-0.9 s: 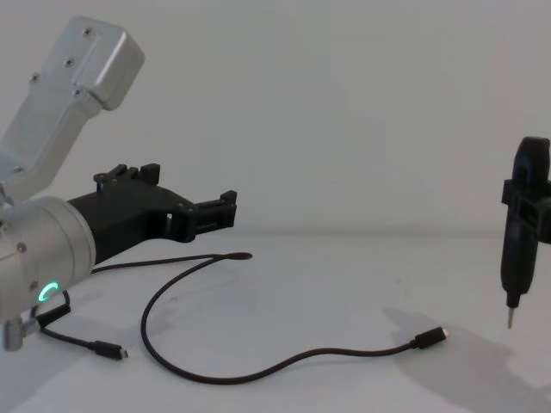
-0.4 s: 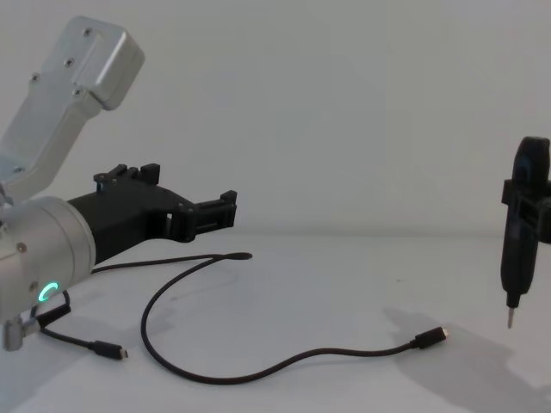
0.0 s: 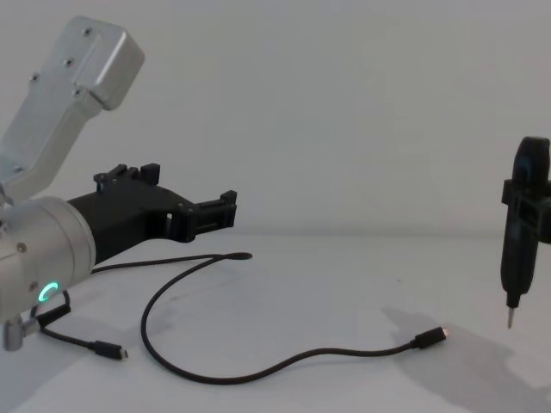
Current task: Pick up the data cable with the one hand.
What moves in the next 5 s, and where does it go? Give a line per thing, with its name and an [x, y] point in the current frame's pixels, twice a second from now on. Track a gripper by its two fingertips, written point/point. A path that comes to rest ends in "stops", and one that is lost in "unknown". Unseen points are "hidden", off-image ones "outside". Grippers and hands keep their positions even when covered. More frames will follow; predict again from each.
left gripper: [230, 200]/[152, 173] [233, 204]/[157, 175] [241, 218]/[171, 182] [250, 231]/[185, 188] [247, 254]/[191, 204] [259, 274]/[206, 221] [295, 291]/[240, 239] [315, 313]/[261, 259] [321, 331]/[270, 276] [325, 343]/[275, 288] [328, 352]/[280, 298]

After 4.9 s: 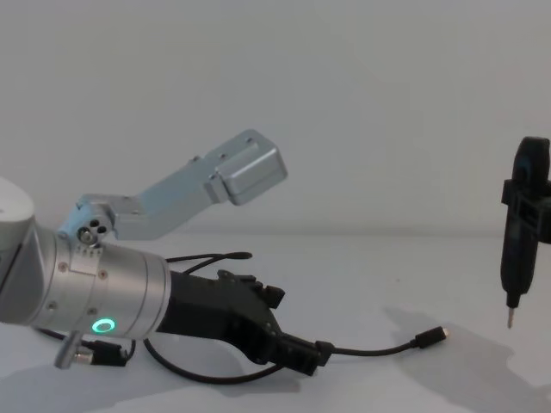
black data cable: [212, 322] [210, 320] [208, 318] [200, 313] [198, 312] [208, 294] [213, 286] [217, 277] [219, 273] stops
black tester screwdriver: [523, 222] [523, 222] [523, 222] [523, 222] [523, 222] [529, 178] [528, 143] [528, 109] [523, 100] [515, 108] [508, 116]
left gripper: [328, 353]/[279, 297] [325, 350]/[286, 305] [322, 348]/[293, 313] [308, 335]/[301, 326] [307, 330]/[302, 324] [319, 293]/[314, 287] [320, 280]/[317, 274] [322, 268]/[320, 260] [323, 262]/[321, 254] stops
right gripper: [509, 193]/[530, 189] [509, 193]/[530, 189] [509, 193]/[530, 189] [509, 193]/[530, 189] [509, 193]/[530, 189] [517, 148]/[537, 148] [521, 109]/[540, 112] [525, 70]/[543, 77] [521, 61]/[539, 69] [512, 72]/[530, 79] [503, 83]/[523, 89]

